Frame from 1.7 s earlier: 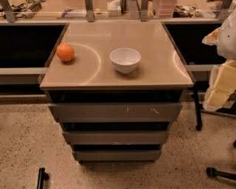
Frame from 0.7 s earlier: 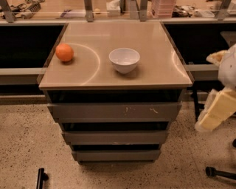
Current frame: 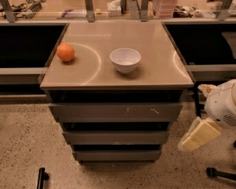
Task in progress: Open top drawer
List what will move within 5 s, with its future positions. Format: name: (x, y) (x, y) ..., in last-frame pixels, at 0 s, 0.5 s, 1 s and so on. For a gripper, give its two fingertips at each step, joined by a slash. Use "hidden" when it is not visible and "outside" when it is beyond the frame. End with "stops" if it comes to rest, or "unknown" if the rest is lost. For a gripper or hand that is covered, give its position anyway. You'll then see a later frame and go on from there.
white robot gripper with yellow fingers: (181, 148)/(199, 87) (174, 153)/(200, 99) (166, 148)/(193, 105) (163, 137)/(183, 111) (170, 126)/(174, 120) (171, 124)/(173, 122) (168, 123)/(169, 121) (162, 119)/(163, 117) (155, 109)/(156, 107) (151, 101)/(152, 99) (150, 97)/(152, 96)

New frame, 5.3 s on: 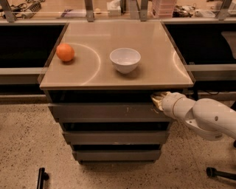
grey top drawer: (115, 109) (115, 109) (115, 110) (115, 111) (114, 112) (115, 114) (115, 116) (114, 119) (115, 122) (115, 124) (115, 125)
white robot gripper with yellow fingers: (151, 97)/(152, 95) (152, 97)/(154, 95) (152, 97)/(153, 95) (151, 97)/(153, 96) (151, 99)/(152, 97) (152, 101)/(153, 99) (153, 107)/(155, 105) (154, 114)/(155, 112) (155, 123)/(156, 121) (158, 126)/(160, 124) (161, 123)/(162, 122)

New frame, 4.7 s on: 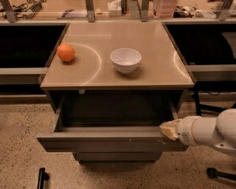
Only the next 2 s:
white robot gripper with yellow fingers: (160, 127)/(161, 125) (161, 122)/(163, 120) (163, 117)/(165, 115) (161, 116)/(171, 110) (150, 124)/(185, 105)

